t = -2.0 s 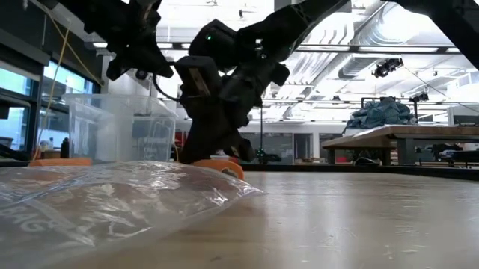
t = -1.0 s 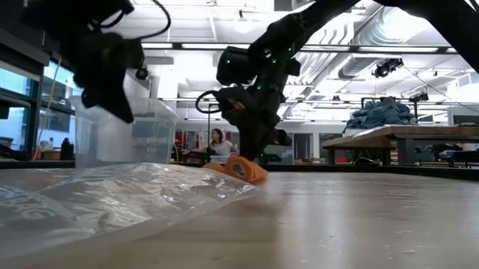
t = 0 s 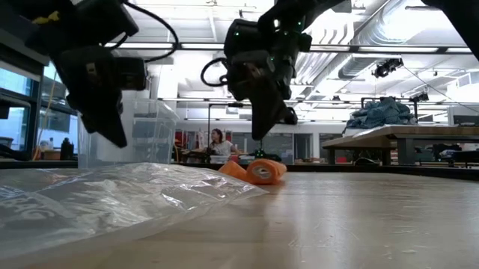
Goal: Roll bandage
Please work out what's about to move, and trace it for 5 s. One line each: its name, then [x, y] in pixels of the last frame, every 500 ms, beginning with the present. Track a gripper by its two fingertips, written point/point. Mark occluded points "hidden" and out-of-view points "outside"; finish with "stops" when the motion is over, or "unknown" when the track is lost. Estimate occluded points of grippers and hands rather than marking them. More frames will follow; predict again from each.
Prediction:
orange bandage roll: [254, 172] [263, 173] [283, 173] [293, 174] stops
robot's left gripper: [124, 145]/[124, 145] [82, 185]/[82, 185] [58, 191]/[58, 191] [56, 188]/[56, 188] [56, 186]/[56, 186] [66, 177]/[66, 177] [127, 142]/[127, 142] [179, 155]/[179, 155] [188, 152]/[188, 152] [197, 147]/[197, 147] [192, 155]/[192, 155]
robot's right gripper: [256, 140]/[256, 140] [252, 167]/[252, 167] [273, 172]/[273, 172] [277, 143]/[277, 143] [320, 134]/[320, 134] [349, 139]/[349, 139] [340, 164]/[340, 164] [326, 186]/[326, 186] [338, 149]/[339, 150] [299, 148]/[321, 169] [291, 166]/[315, 190]

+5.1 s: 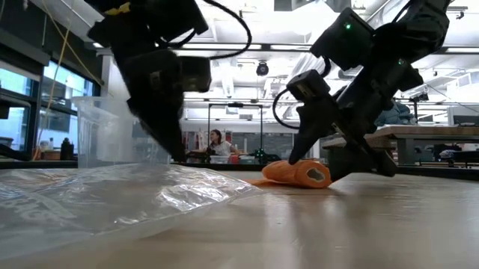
orange bandage roll: [293, 174] [292, 172] [317, 169] [315, 165] [310, 163] [305, 162] [298, 162] [304, 159] [329, 158] [293, 158] [321, 165]
robot's left gripper: [183, 159]/[183, 159] [141, 174]/[141, 174] [133, 137]/[133, 137] [184, 124]/[184, 124] [208, 137]/[208, 137] [234, 187]/[234, 187] [218, 193]/[218, 193] [229, 185]/[229, 185] [237, 175]/[237, 175] [180, 201]/[180, 201] [181, 202]/[181, 202]
robot's right gripper: [291, 168]/[314, 190] [301, 172]/[304, 174] [335, 169]/[338, 171] [333, 145]/[335, 146] [332, 157]/[334, 158] [339, 157]/[341, 158] [354, 153]/[357, 154] [347, 149]/[350, 150] [353, 146]/[355, 147] [341, 147]/[343, 148] [335, 143]/[357, 152]

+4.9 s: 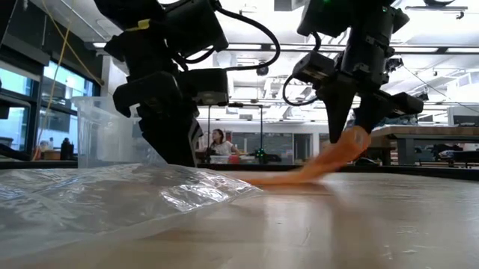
orange bandage roll: [318, 163] [333, 175] [335, 176] [336, 176] [336, 175] [337, 174] [337, 173] [260, 171] [241, 171] [241, 172] [221, 172]
robot's left gripper: [181, 202]/[181, 202] [182, 202]/[182, 202] [188, 200]/[188, 200] [188, 200]/[188, 200] [170, 204]/[170, 204] [147, 207]/[147, 207] [125, 197]/[125, 197] [122, 196]/[122, 196] [129, 195]/[129, 195] [132, 185]/[132, 185] [66, 191]/[66, 191]
robot's right gripper: [336, 145]/[352, 151] [318, 123]/[338, 136] [318, 162]/[318, 162] [323, 168]/[323, 168] [346, 171]/[346, 171] [370, 167]/[370, 167] [387, 157]/[387, 157] [356, 131]/[356, 131] [269, 120]/[269, 120] [243, 159]/[243, 159] [299, 184]/[299, 184]

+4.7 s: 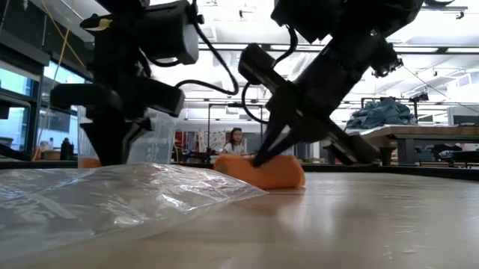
orange bandage roll: [241, 172] [208, 172] [175, 171] [164, 171] [158, 170] [156, 170] [150, 169] [128, 168] [105, 167] stops
robot's left gripper: [114, 183]/[114, 183] [50, 189]/[50, 189] [44, 181]/[44, 181] [32, 179]/[32, 179] outside outside outside outside outside outside outside
robot's right gripper: [258, 172]/[258, 172] [320, 167]/[320, 167] [233, 131]/[233, 131] [225, 164]/[225, 164] [226, 135]/[226, 135] [288, 179]/[288, 179] [273, 193]/[273, 193] [232, 161]/[232, 161] [164, 146]/[164, 146] [219, 147]/[219, 147] [233, 182]/[233, 182]

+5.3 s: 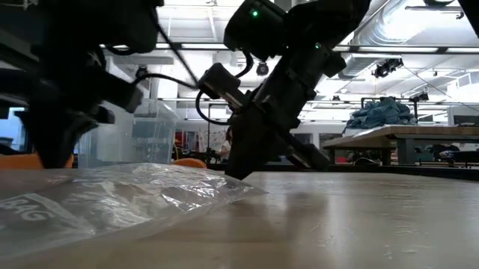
orange bandage roll: [105, 167] [105, 167] [105, 167] [105, 167] [106, 167] [132, 159] [121, 163] [116, 166] [116, 166] [124, 166] [145, 165]
robot's left gripper: [53, 177]/[53, 177] [114, 183]/[114, 183] [95, 177]/[95, 177] [146, 175]/[146, 175] [167, 186]/[167, 186] [173, 181]/[173, 181] [156, 171]/[156, 171] [139, 135]/[139, 135] [92, 154]/[92, 154] [70, 165]/[70, 165] [44, 169]/[44, 169]
robot's right gripper: [226, 188]/[226, 188] [208, 175]/[208, 175] [210, 176]/[210, 176] [216, 181]/[216, 181] [210, 176]/[210, 176] [182, 151]/[182, 151] [182, 149]/[182, 149] [181, 125]/[181, 125] [151, 135]/[151, 135] [186, 169]/[186, 169] [235, 172]/[235, 172]

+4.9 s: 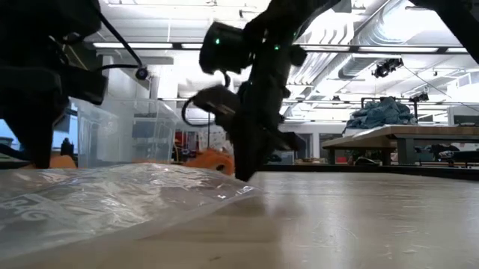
orange bandage roll: [150, 165] [127, 165] [135, 167] [142, 168] [142, 168] [142, 168] [167, 169] [228, 170] [253, 171] stops
robot's left gripper: [46, 169]/[46, 169] [42, 169]/[42, 169] [1, 184]/[1, 184] [22, 178]/[22, 178] [96, 123]/[96, 123] outside outside outside outside outside outside
robot's right gripper: [241, 184]/[241, 184] [174, 130]/[174, 130] [145, 150]/[145, 150] [146, 153]/[146, 153] [127, 129]/[127, 129] [95, 121]/[95, 121] [139, 171]/[139, 171] [203, 184]/[203, 184] [231, 178]/[231, 178] [242, 129]/[242, 129] [198, 147]/[198, 147]

